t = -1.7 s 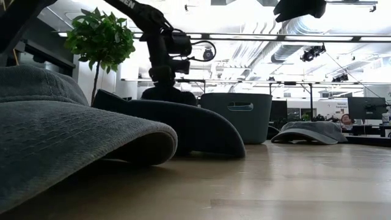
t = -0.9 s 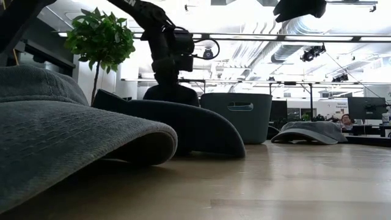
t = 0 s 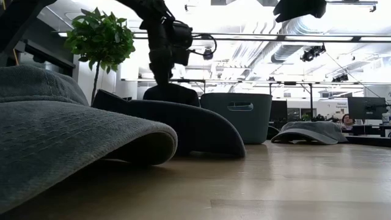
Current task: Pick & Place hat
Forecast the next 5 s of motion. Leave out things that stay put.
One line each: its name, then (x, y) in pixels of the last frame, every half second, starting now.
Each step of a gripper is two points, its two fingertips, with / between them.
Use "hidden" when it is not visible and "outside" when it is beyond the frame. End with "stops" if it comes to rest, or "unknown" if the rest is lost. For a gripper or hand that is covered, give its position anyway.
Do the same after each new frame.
robot's left gripper: (167, 89)/(166, 86) (166, 72)/(166, 70) (154, 62)/(154, 62) (151, 64)/(151, 64) (139, 93)/(139, 93) (139, 109)/(139, 109) (141, 109)/(141, 109) (155, 88)/(155, 88) (160, 75)/(160, 75) (179, 80)/(179, 80) (167, 99)/(167, 99)

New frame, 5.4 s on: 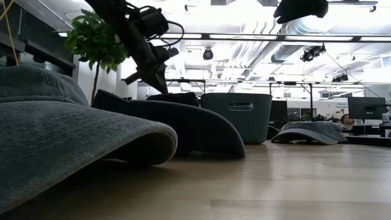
dark navy baseball cap: (167, 126) (167, 126) (167, 126) (167, 126) (167, 126) (167, 126) (167, 126) (168, 126) (170, 126) (176, 125) (190, 114)
robot's left gripper: (168, 86)/(168, 86) (153, 71)/(153, 71) (134, 84)/(134, 84) (120, 99)/(120, 99) (108, 121)/(116, 113) (92, 134)/(111, 118) (94, 140)/(113, 124) (106, 145)/(125, 125) (117, 138)/(120, 135) (134, 122)/(134, 122) (170, 72)/(170, 72)
robot's right gripper: (274, 17)/(277, 23) (276, 19)/(278, 25) (277, 18)/(279, 25) (280, 20)/(281, 27) stops

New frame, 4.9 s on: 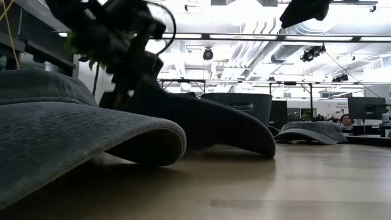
dark navy baseball cap: (193, 120) (178, 91) (168, 64) (157, 36) (165, 46) (163, 38) (165, 53) (164, 62) (165, 72) (168, 85) (169, 91)
robot's left gripper: (164, 84)/(164, 84) (165, 40)/(165, 40) (161, 13)/(161, 13) outside (156, 5)/(156, 5) outside (171, 17)/(171, 17) (171, 29)/(171, 29) (170, 41)/(170, 41) (174, 60)/(174, 60) (178, 72)/(178, 72)

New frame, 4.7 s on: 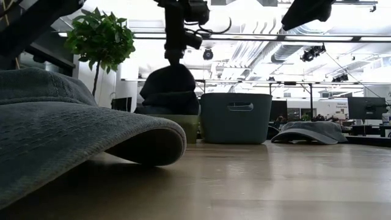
black baseball cap: (169, 108) (169, 108) (169, 108) (169, 109) (169, 110) (169, 115) stops
dark navy baseball cap: (169, 89) (169, 92) (169, 98) (170, 103) (171, 104) (169, 110) (168, 112) (169, 109) stops
robot's left gripper: (177, 66)/(177, 66) (179, 73)/(179, 73) (179, 81)/(179, 81) (178, 97)/(178, 97) (180, 98)/(180, 98) (170, 115)/(170, 115) (171, 119)/(171, 119) (175, 110)/(176, 110) (172, 92)/(174, 90) (188, 65)/(190, 63) (190, 57)/(190, 57)
robot's right gripper: (282, 24)/(284, 30) (283, 25)/(284, 30) (283, 25)/(284, 30) (283, 25)/(284, 30) (283, 25)/(285, 31) (283, 25)/(285, 31) (283, 25)/(285, 31) (283, 25)/(285, 31) (283, 25)/(285, 31) (286, 24)/(288, 30) (297, 25)/(300, 31)

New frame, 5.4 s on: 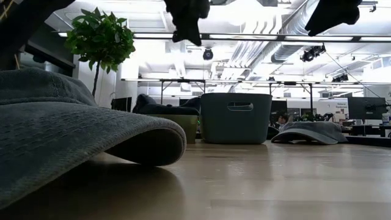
robot's left gripper: (199, 37)/(199, 37) (216, 14)/(216, 14) (234, 13)/(234, 13) outside outside outside (161, 2)/(161, 2) outside outside stops
robot's right gripper: (307, 31)/(310, 36) (313, 31)/(315, 37) (320, 48)/(321, 56) (315, 55)/(320, 61) (298, 58)/(305, 64) (287, 69)/(295, 71) (296, 70)/(305, 71) (300, 94)/(311, 94) (292, 106)/(309, 108) (292, 120)/(313, 124) (296, 122)/(316, 126)

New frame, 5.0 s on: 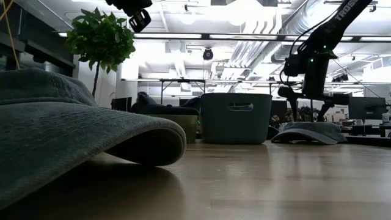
gray baseball cap: (310, 133) (310, 133) (309, 133) (308, 133) (306, 131) (299, 119) (289, 96) (280, 74) (247, 63) (224, 78) (220, 86)
robot's left gripper: outside outside outside outside outside outside outside (138, 6)/(138, 6) stops
robot's right gripper: (296, 122)/(316, 126) (296, 127)/(315, 131) (299, 128)/(310, 130) (305, 129)/(305, 130) (301, 128)/(302, 128) (304, 111)/(304, 111) (305, 87)/(305, 87) (281, 64)/(281, 64) (249, 50)/(249, 50) (224, 67)/(224, 67) (225, 78)/(225, 78)

